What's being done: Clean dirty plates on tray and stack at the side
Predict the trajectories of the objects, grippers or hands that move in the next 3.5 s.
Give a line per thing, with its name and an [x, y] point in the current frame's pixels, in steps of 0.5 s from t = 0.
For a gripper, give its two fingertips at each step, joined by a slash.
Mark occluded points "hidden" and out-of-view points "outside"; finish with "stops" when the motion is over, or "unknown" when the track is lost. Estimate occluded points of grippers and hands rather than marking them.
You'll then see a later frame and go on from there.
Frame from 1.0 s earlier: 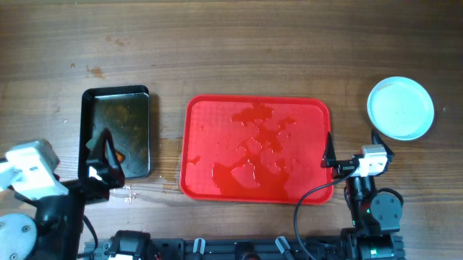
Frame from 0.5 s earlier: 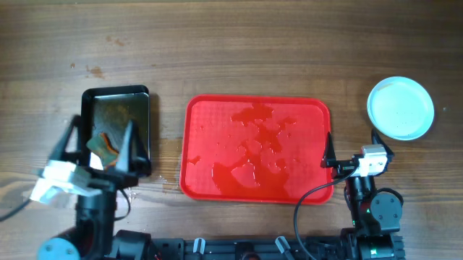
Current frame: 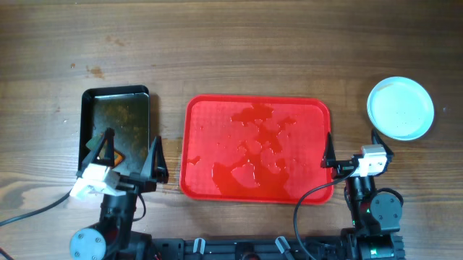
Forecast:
robot's left gripper: [108, 133]/[153, 141] [112, 131]/[154, 135] [108, 131]/[150, 134] [123, 140]/[160, 140] stops

